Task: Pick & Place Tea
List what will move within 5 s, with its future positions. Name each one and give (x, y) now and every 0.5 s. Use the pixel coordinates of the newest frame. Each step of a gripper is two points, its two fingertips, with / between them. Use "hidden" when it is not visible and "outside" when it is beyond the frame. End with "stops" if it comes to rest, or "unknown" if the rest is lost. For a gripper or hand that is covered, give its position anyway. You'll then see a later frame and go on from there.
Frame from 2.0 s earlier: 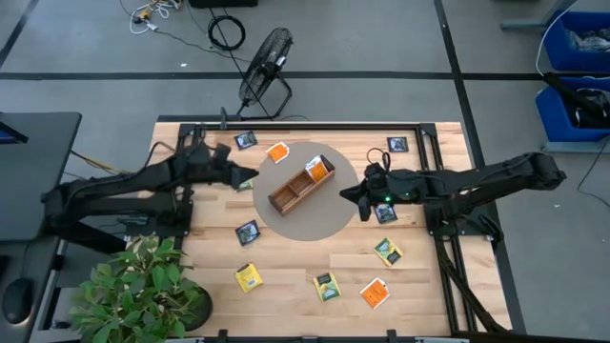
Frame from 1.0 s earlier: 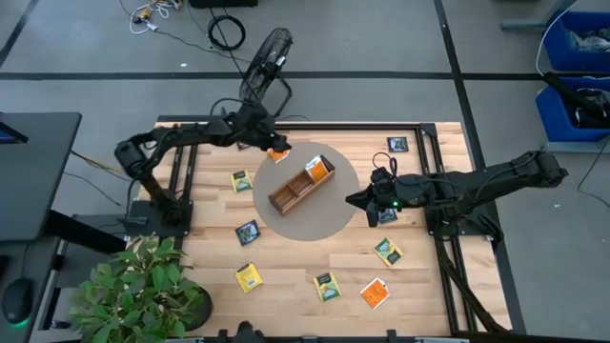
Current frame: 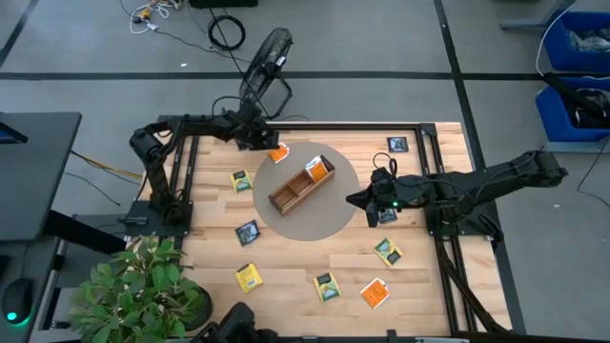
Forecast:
orange tea bag: (278, 152) (278, 152) (281, 156) (284, 160) (286, 162) (286, 162) (287, 163) (291, 164) (294, 166) (297, 165) (300, 159)
robot's left gripper: (270, 149)/(280, 148) (270, 146)/(279, 146) (271, 150)/(280, 149) (278, 159)/(285, 158) (281, 154)/(288, 154) (280, 155)/(287, 156) (280, 158)/(288, 158) (283, 162)/(290, 162) (287, 165)/(294, 165) (291, 165)/(292, 165) (294, 158)/(294, 158)

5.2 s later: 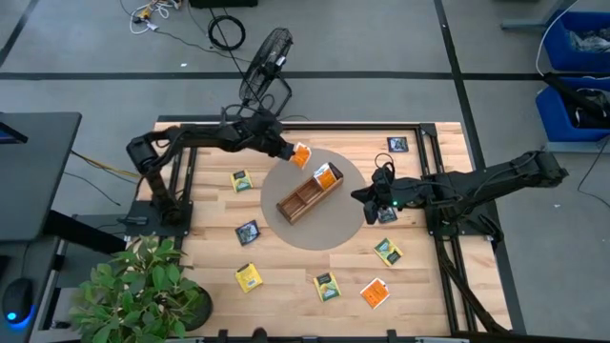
orange tea bag: (300, 155) (310, 161) (315, 168) (317, 175) (319, 182) (321, 185) (328, 179) stops
robot's left gripper: (295, 155)/(295, 155) (303, 158)/(303, 158) (309, 178)/(309, 178) (313, 183)/(313, 183) (313, 183)/(313, 183) (314, 183)/(314, 183) (309, 173)/(310, 176) (280, 170)/(281, 172) (255, 167)/(256, 170) (238, 163)/(239, 165) (234, 160)/(236, 162)
robot's right gripper: (351, 194)/(352, 192) (345, 186)/(346, 184) (343, 180)/(347, 171) (335, 180)/(338, 171) (327, 184)/(329, 175) (328, 180)/(328, 180) (339, 173)/(339, 173) (344, 174)/(344, 174) (340, 171)/(340, 171) (333, 176)/(333, 176) (332, 179)/(332, 179)

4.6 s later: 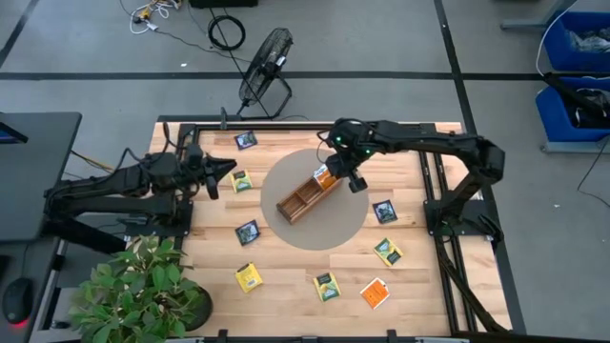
robot's right gripper: (332, 176)/(332, 176) (332, 179)/(332, 179) (333, 182)/(333, 182) (332, 178)/(332, 178) (334, 178)/(334, 178) (329, 175)/(329, 175) (326, 175)/(325, 173) (324, 177)/(320, 166) (323, 187)/(321, 176) (349, 224)/(345, 214) (337, 234)/(334, 223)

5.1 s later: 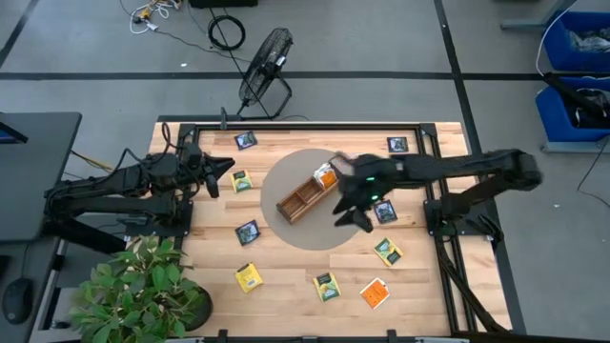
orange tea bag: (375, 293) (375, 293) (375, 293) (374, 293) (374, 294) (374, 297) (376, 293) (374, 285) (371, 275) (369, 252) (365, 225)
robot's right gripper: (336, 225)/(334, 214) (371, 251)/(372, 243) (388, 291)/(387, 281) (380, 292)/(382, 282) (380, 291)/(383, 281) (379, 292)/(382, 282) (382, 284)/(382, 283) (376, 277)/(376, 277) (377, 268)/(377, 268) (374, 246)/(374, 246) (368, 219)/(368, 219)

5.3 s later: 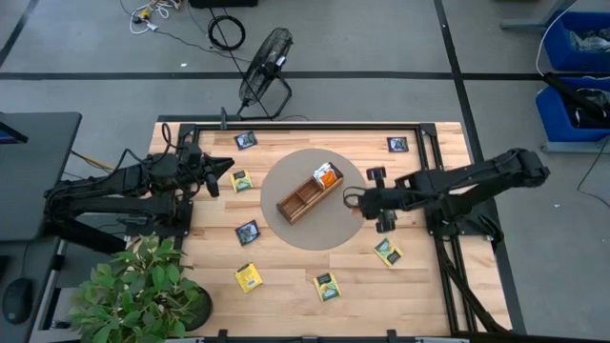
orange tea bag: (361, 208) (350, 186) (343, 177) (333, 181) stops
robot's right gripper: (364, 199)/(364, 199) (352, 175)/(352, 175) (343, 164)/(343, 164) (334, 172)/(334, 172) (333, 174)/(333, 174) (332, 177)/(331, 177) (331, 170)/(331, 167) (335, 168)/(336, 158) (346, 199)/(348, 190) (373, 239)/(372, 229) (386, 250)/(384, 240)

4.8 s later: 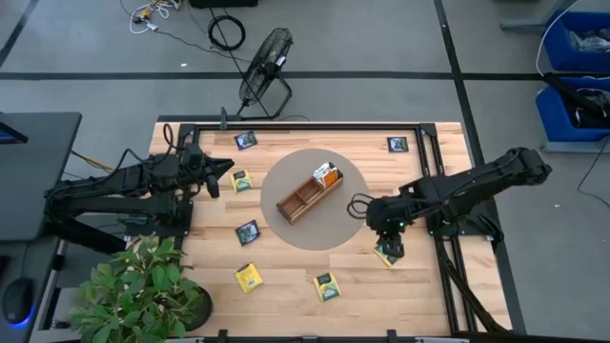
robot's right gripper: (378, 245)/(378, 236) (390, 261)/(388, 248) (394, 275)/(392, 255) (391, 276)/(389, 257) (390, 272)/(390, 255) (391, 266)/(390, 259) (388, 264)/(388, 264) (390, 283)/(389, 279) (391, 287)/(390, 273) (389, 284)/(389, 274) (389, 276)/(389, 275)

